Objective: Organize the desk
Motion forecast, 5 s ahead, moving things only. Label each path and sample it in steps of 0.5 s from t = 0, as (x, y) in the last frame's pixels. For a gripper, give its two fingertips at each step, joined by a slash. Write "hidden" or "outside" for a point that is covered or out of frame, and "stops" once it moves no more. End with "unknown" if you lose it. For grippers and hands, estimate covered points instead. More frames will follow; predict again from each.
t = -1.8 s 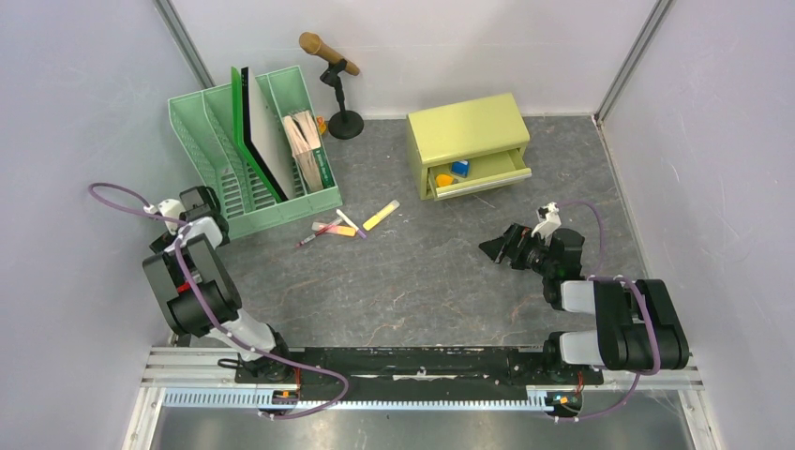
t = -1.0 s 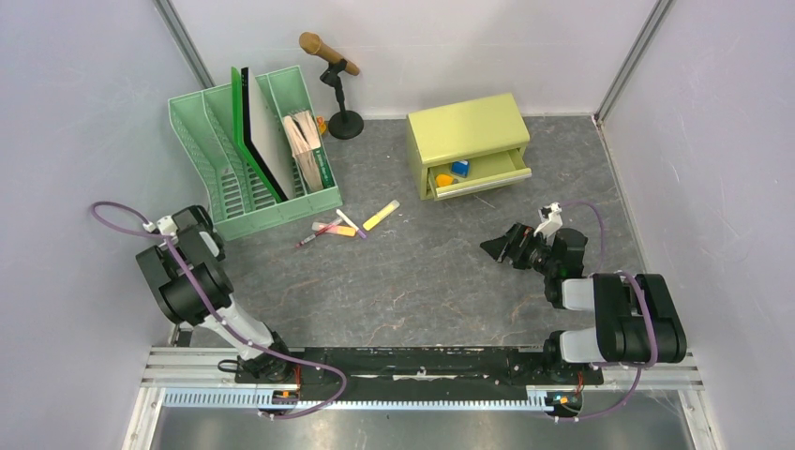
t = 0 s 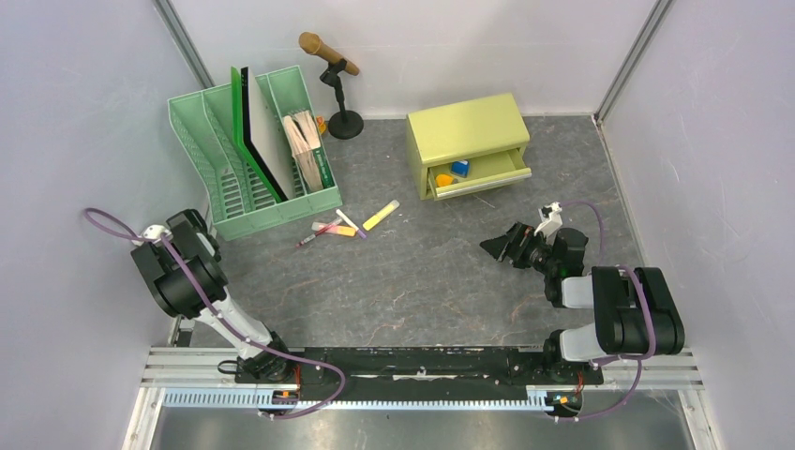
red and black stamp: hidden hidden hidden hidden hidden hidden (180, 257) (227, 252) (282, 253) (335, 262) (387, 280)
robot's left gripper: (172, 295)/(188, 268) (175, 292)/(189, 265) (176, 293)/(188, 271) (181, 287)/(185, 280) (182, 285)/(186, 278) (185, 272)/(190, 266) (186, 251)/(192, 244) (213, 253)/(220, 247) (280, 250)/(286, 245) (335, 258)/(340, 254) (386, 265)/(391, 264)
robot's right gripper: (482, 244)/(501, 248) (482, 243)/(501, 248) (483, 243)/(501, 248) (483, 243)/(501, 248) (483, 244)/(501, 248) (484, 244)/(501, 249) (484, 246)/(501, 251) (485, 247)/(500, 252) (486, 251)/(504, 256) (493, 270)/(517, 275) (489, 268)/(513, 274)

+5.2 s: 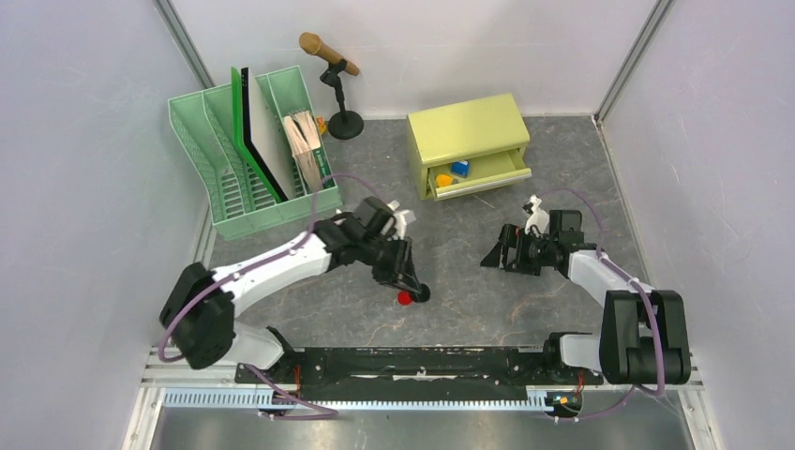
red and black stamp: (414, 295) (435, 284) (451, 240) (463, 193) (490, 169) (493, 169) hidden (492, 167) stops
robot's left gripper: (413, 290)/(420, 290) (436, 279)/(443, 280) (444, 247)/(451, 248) (456, 189)/(464, 191) (482, 166)/(490, 168) (487, 169)/(495, 169) (488, 168)/(499, 166) (486, 153)/(518, 150) (466, 132)/(499, 133) (410, 203)/(443, 207) (373, 257)/(406, 258)
robot's right gripper: (482, 264)/(505, 268) (469, 273)/(492, 270) (472, 272)/(496, 270) (479, 276)/(505, 276) (480, 277)/(507, 277) (482, 278)/(509, 278) (482, 277)/(509, 278) (482, 278)/(509, 278) (482, 277)/(510, 278) (487, 277)/(516, 279) (494, 219)/(527, 218)

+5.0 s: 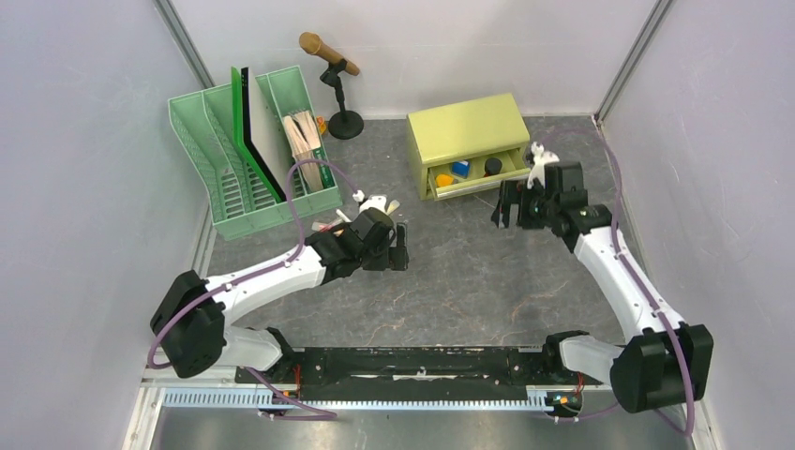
robot's left gripper: (373, 257)/(406, 258) (357, 270)/(391, 270) (344, 288)/(377, 286) (344, 289)/(377, 287) (345, 289)/(378, 286) (343, 289)/(376, 286) (343, 290)/(376, 286) (345, 286)/(377, 279) (345, 288)/(373, 275) stops
robot's right gripper: (494, 217)/(527, 217) (501, 168)/(537, 166) (485, 165)/(518, 161) (481, 160)/(505, 153) (491, 162)/(504, 158) (509, 162)/(519, 160) (506, 159)/(521, 156) (502, 178)/(520, 175) (479, 247)/(495, 247) (469, 239)/(482, 241) (469, 211)/(482, 213)

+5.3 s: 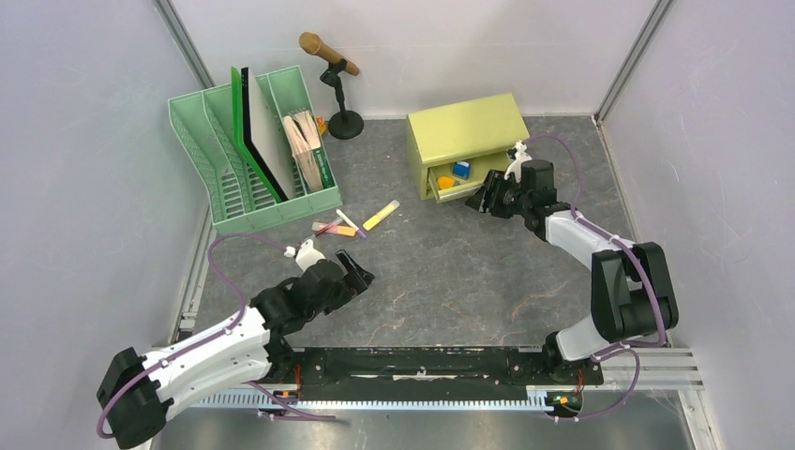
yellow-green top drawer: (479, 177) (476, 170) (473, 165) stops
robot's left gripper: (345, 292)/(371, 275) (342, 291)/(367, 273) (334, 290)/(359, 271) (332, 292)/(357, 273) (330, 290)/(354, 271) (322, 291)/(348, 273) (309, 272)/(344, 264) (322, 263)/(358, 266) (338, 271)/(373, 276) stops
robot's right gripper: (468, 202)/(481, 205) (464, 189)/(475, 193) (463, 177)/(467, 179) (463, 170)/(467, 173) (461, 163)/(464, 167) (464, 187)/(469, 194) (472, 218)/(484, 230) (466, 215)/(480, 229) (461, 185)/(468, 201) (455, 174)/(459, 190) (454, 170)/(457, 184)

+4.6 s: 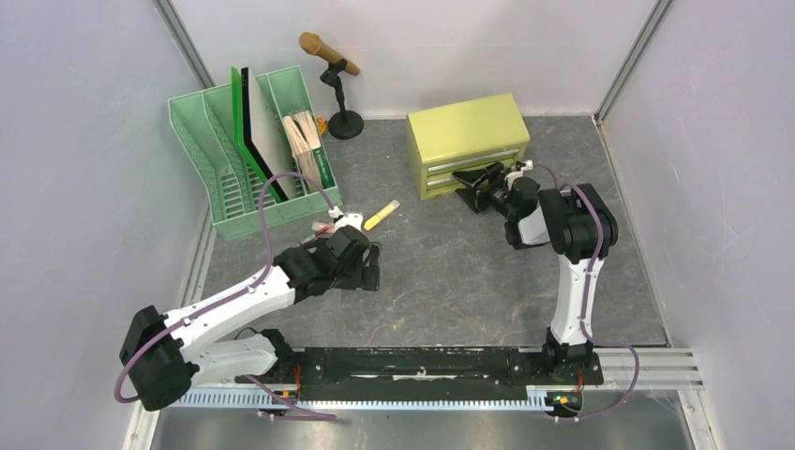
yellow-green drawer cabinet: (468, 145) (468, 144) (468, 144) (468, 144) (468, 148) (466, 157) (465, 165) stops
yellow-green top drawer: (472, 162) (473, 159) (473, 159) (473, 159) (471, 162) (468, 170) (467, 179) (467, 179) (467, 179) (468, 181) (469, 186)
black-lined bottom drawer: (471, 177) (472, 175) (472, 175) (473, 179) (471, 185) (468, 196) (467, 206) (467, 206) (467, 207) (469, 210) (472, 217)
robot's right gripper: (455, 174)/(458, 189) (455, 171)/(457, 182) (456, 174)/(456, 176) (460, 186)/(460, 189) (457, 196)/(458, 199) (455, 211)/(456, 214) (448, 229)/(451, 237) (451, 232)/(459, 246) (470, 213)/(476, 225) (474, 228)/(475, 233) (473, 236)/(478, 251)

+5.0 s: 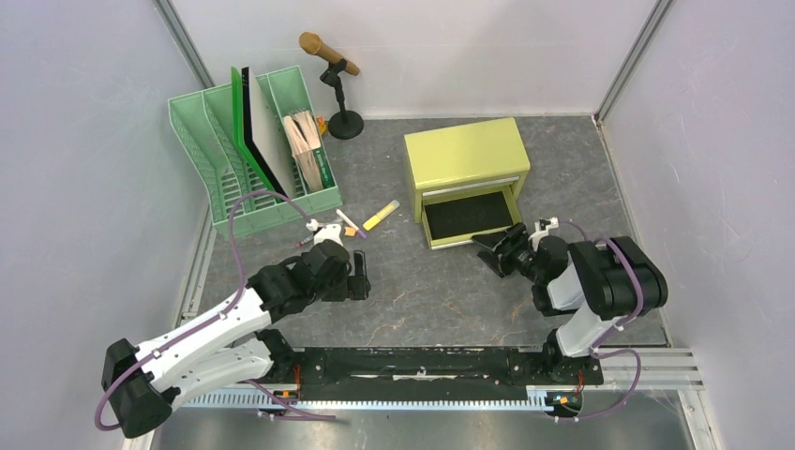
yellow highlighter: (381, 215) (381, 215) (381, 215) (381, 215) hidden hidden (381, 215) (382, 215) (385, 220) (393, 239) (395, 257)
robot's left gripper: (333, 286)/(368, 285) (332, 290)/(366, 288) (324, 304)/(357, 297) (329, 291)/(363, 288) (351, 255)/(387, 262) (363, 229)/(394, 244) (361, 206)/(391, 217) (365, 216)/(391, 225) (378, 225)/(388, 228) (384, 249)/(390, 251) (388, 268)/(393, 270)
robot's right gripper: (473, 237)/(479, 252) (473, 238)/(491, 251) (489, 249)/(515, 259) (491, 257)/(517, 266) (491, 260)/(516, 267) (490, 261)/(516, 268) (490, 263)/(516, 268) (489, 263)/(515, 268) (489, 264)/(515, 268) (489, 266)/(516, 270) (483, 271)/(508, 275)

